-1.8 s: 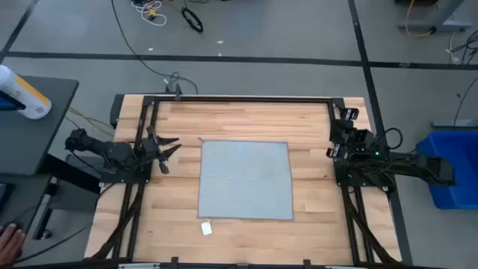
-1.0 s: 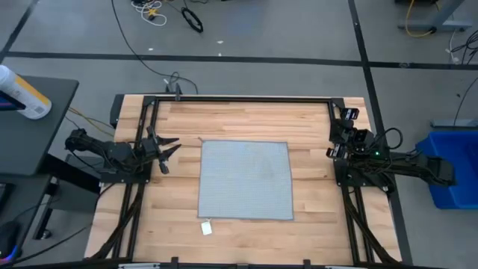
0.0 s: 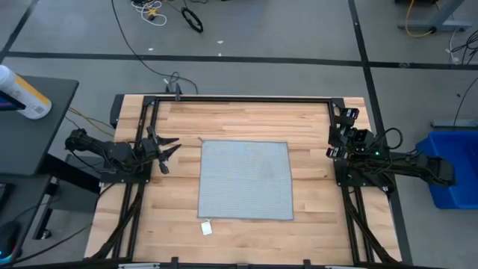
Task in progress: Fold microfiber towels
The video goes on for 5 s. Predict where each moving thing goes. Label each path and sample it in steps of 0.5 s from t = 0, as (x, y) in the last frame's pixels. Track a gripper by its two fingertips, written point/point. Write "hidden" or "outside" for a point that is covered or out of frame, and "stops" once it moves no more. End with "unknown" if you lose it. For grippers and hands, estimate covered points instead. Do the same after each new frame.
robot's left gripper: (179, 139)/(181, 144) (179, 139)/(181, 144) (180, 141)/(182, 147) (184, 152)/(184, 158) (186, 163)/(187, 168) (195, 144)/(197, 149) (201, 141)/(203, 146) (204, 139)/(206, 144) stops
robot's right gripper: (330, 125)/(333, 115) (330, 124)/(333, 117) (296, 141)/(295, 138) (267, 162)/(267, 160) (266, 164)/(266, 159) (282, 154)/(283, 148) (287, 149)/(288, 144) (286, 141)/(289, 133) (286, 147)/(289, 138) stops

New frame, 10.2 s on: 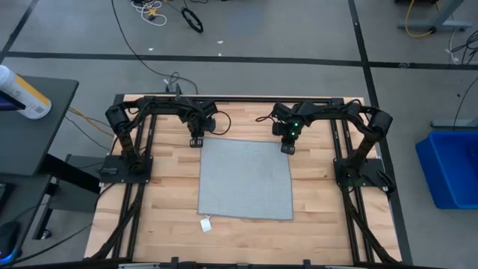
light blue microfiber towel: (245, 179) (245, 179) (243, 177) (243, 177) (243, 179) (243, 182) (243, 185) (243, 187) (243, 189) (243, 191) (243, 193)
robot's left gripper: (201, 136)/(201, 137) (200, 135)/(200, 135) (199, 130)/(199, 130) (203, 129)/(203, 129) (198, 134)/(198, 134) (193, 149)/(193, 149) (193, 157)/(193, 157) (194, 163)/(194, 163) (193, 169)/(193, 169) (192, 175)/(192, 175) (191, 179)/(191, 179)
robot's right gripper: (284, 146)/(284, 145) (287, 143)/(287, 143) (288, 145)/(288, 145) (291, 145)/(291, 145) (292, 154)/(292, 154) (287, 161)/(287, 161) (288, 170)/(288, 170) (290, 177)/(290, 177) (288, 185)/(288, 185) (288, 194)/(288, 194) (288, 201)/(288, 201)

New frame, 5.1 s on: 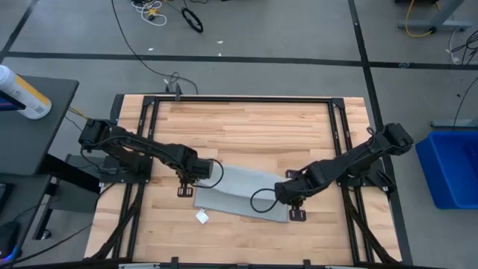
robot's left gripper: (191, 179)/(191, 179) (193, 185)/(193, 185) (195, 191)/(195, 191) (194, 195)/(194, 195) (194, 196)/(194, 196) (195, 197)/(195, 197) (194, 202)/(194, 202) (193, 202)/(193, 202) (194, 201)/(193, 207) (189, 193)/(189, 201) (189, 189)/(189, 198)
robot's right gripper: (287, 203)/(287, 203) (287, 209)/(287, 209) (288, 214)/(288, 214) (286, 218)/(286, 218) (286, 222)/(286, 222) (285, 223)/(285, 223) (285, 223)/(285, 223) (285, 223)/(285, 223) (286, 228)/(285, 220) stops

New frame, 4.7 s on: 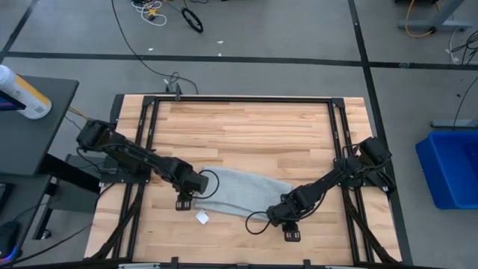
robot's left gripper: (190, 190)/(190, 199) (189, 189)/(188, 198) (188, 189)/(188, 198) (189, 189)/(189, 198) (198, 185)/(197, 194) (204, 170)/(204, 179) (208, 159)/(208, 168) (205, 170)/(204, 178) (209, 168)/(208, 176) stops
robot's right gripper: (286, 228)/(286, 219) (286, 227)/(285, 216) (292, 235)/(293, 221) (292, 224)/(294, 209) (293, 217)/(294, 201) (290, 193)/(291, 179) (298, 178)/(298, 165) (293, 187)/(293, 174) stops

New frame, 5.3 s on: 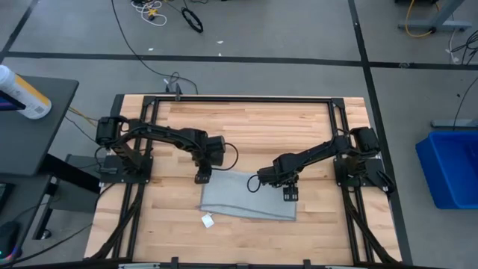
robot's right gripper: (292, 189)/(291, 177) (291, 189)/(291, 177) (291, 189)/(291, 177) (291, 187)/(291, 174) (293, 184)/(293, 171) (293, 188)/(293, 175) (291, 187)/(291, 180) (291, 184)/(291, 183) (291, 184)/(291, 184) (293, 179)/(293, 179) (297, 180)/(297, 180)

